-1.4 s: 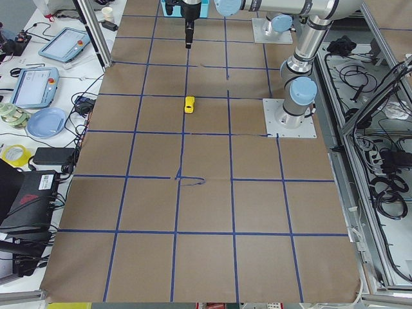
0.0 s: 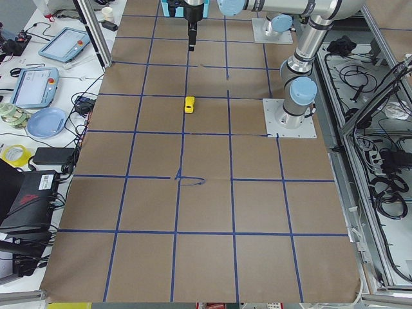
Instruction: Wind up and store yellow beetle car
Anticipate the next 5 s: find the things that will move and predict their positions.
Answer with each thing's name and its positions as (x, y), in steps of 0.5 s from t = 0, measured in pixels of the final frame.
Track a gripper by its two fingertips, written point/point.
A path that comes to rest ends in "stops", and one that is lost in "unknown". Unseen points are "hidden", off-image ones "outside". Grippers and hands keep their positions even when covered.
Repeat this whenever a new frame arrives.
robot's left gripper: (191, 51)/(191, 39) (191, 51)/(191, 39) (191, 52)/(190, 39) (190, 53)/(190, 40) (189, 64)/(194, 51) (185, 74)/(197, 64) (186, 87)/(201, 81) (184, 93)/(201, 91) (181, 99)/(197, 99) (181, 102)/(196, 102) (183, 103)/(195, 103)

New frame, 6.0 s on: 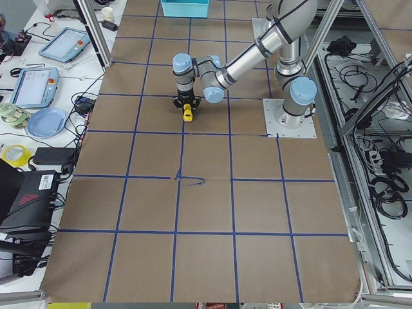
yellow beetle toy car: (187, 113) (189, 118) (190, 126) (190, 134) (190, 137) stops
robot's left gripper: (185, 112)/(192, 112) (187, 118)/(194, 118) (187, 124)/(195, 124) (187, 133)/(195, 133) (189, 140)/(197, 140) (188, 142)/(197, 142) (183, 140)/(200, 141) (183, 140)/(200, 141) (183, 141)/(200, 141) (181, 140)/(197, 140) (177, 138)/(192, 140)

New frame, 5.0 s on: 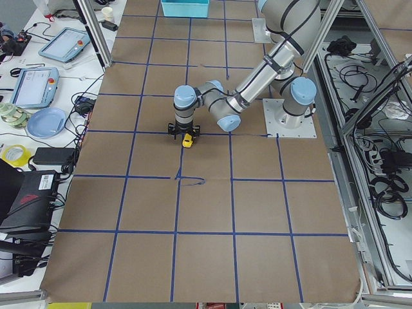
yellow beetle toy car: (189, 138) (189, 138) (189, 138) (189, 137) (189, 137) (187, 131) (185, 124) (184, 115) (186, 104) (188, 99) (189, 100)
robot's left gripper: (177, 138)/(192, 139) (185, 137)/(201, 136) (184, 137)/(201, 136) (182, 131)/(199, 131) (183, 132)/(200, 133) (182, 136)/(196, 137) (184, 133)/(192, 134) (179, 110)/(187, 110) (183, 101)/(191, 100) (186, 100)/(193, 99) (187, 101)/(194, 100)

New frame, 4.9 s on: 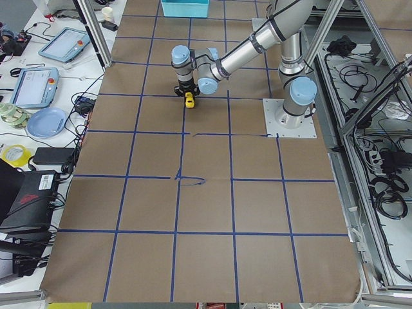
yellow beetle toy car: (189, 100) (189, 103) (189, 106) (189, 109) (189, 111) (189, 113) (190, 100) (190, 75) (190, 49) hidden hidden
robot's left gripper: (187, 100)/(194, 99) (187, 102)/(194, 102) (186, 107)/(193, 107) (187, 111)/(194, 111) (187, 115)/(194, 115) (186, 118)/(194, 117) (181, 117)/(197, 116) (180, 110)/(196, 108) (177, 80)/(193, 75) (178, 64)/(189, 54) (185, 55)/(189, 43)

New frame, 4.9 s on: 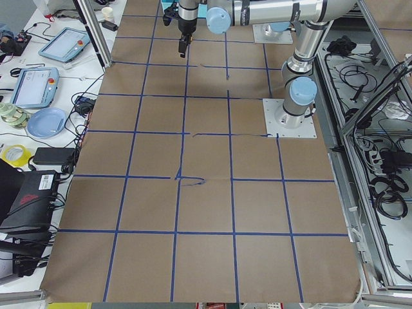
robot's left gripper: (184, 57)/(188, 45) (189, 52)/(190, 39) (189, 53)/(190, 40) (191, 53)/(191, 40) (191, 54)/(191, 42) stops
robot's right gripper: outside (196, 9)/(184, 5) (196, 21)/(183, 19) (194, 31)/(181, 29) (193, 35)/(181, 34) (192, 37)/(183, 36) (188, 32)/(182, 32) (179, 4)/(172, 3) outside outside (186, 2)/(181, 1)

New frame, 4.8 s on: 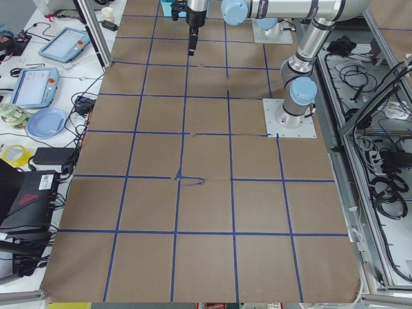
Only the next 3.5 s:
robot's right gripper: outside (188, 4)/(182, 4) outside outside outside outside outside outside

